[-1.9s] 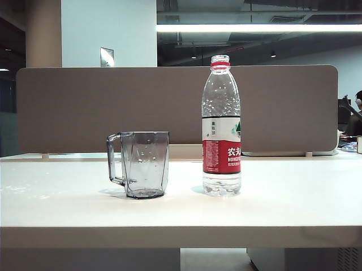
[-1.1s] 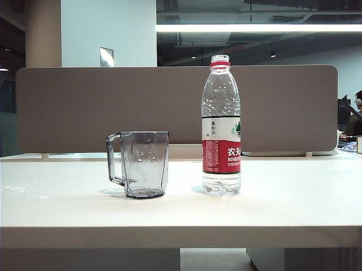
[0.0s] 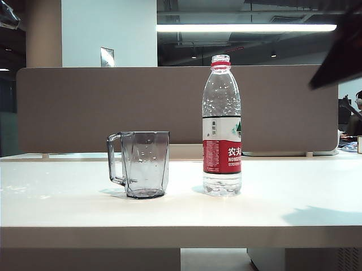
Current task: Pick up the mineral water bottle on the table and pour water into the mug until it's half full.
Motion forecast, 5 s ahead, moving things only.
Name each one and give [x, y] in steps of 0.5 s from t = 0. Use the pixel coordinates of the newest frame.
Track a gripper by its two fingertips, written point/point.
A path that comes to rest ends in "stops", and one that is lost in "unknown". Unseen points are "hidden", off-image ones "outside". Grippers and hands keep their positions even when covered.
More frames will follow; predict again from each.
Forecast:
clear water bottle with red label: [221, 128] [221, 128] [221, 128] [221, 128] [221, 128] [221, 128] [222, 128] [220, 127] [218, 120] [221, 113] [217, 116]
robot's right gripper: [312, 82]/[323, 80] [266, 99]/[279, 101] [276, 119]/[306, 126] [256, 140]/[295, 146] [222, 134]/[258, 138] [203, 140]/[236, 144] [202, 146]/[227, 149] [207, 147]/[223, 148] [209, 146]/[222, 140] [229, 135]/[235, 121] [226, 133]/[226, 116]

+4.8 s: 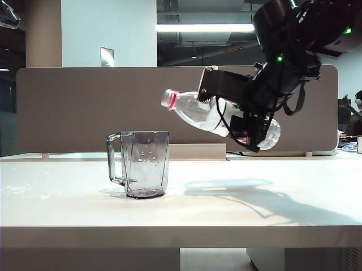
clear water bottle with red label: [223, 117] [216, 109] [215, 99] [217, 98] [219, 92] [221, 91] [221, 90] [215, 90] [205, 85] [214, 116] [216, 128]
robot's right gripper: [230, 136]/[233, 120] [226, 127]/[225, 109] [224, 111]/[223, 93] [226, 109]/[224, 91] [230, 103]/[227, 85] [232, 101]/[230, 83] [232, 101]/[230, 83] [206, 114]/[211, 98] [196, 108]/[213, 105] [201, 144]/[219, 145] [192, 146]/[226, 149]

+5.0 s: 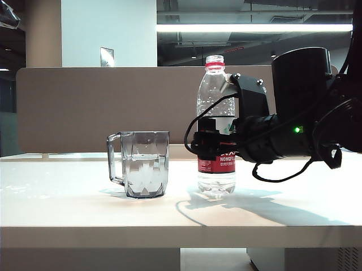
robot's left gripper: [17, 24]/[17, 24] [17, 24]/[17, 24] [17, 24]/[17, 24] [17, 25]/[17, 25] [16, 25]/[16, 25] [16, 25]/[16, 25] [16, 25]/[16, 25] [15, 23]/[15, 23] outside outside outside
robot's right gripper: [192, 146]/[226, 149] [207, 146]/[245, 150] [291, 145]/[292, 145] [326, 164]/[326, 164] outside outside outside stops

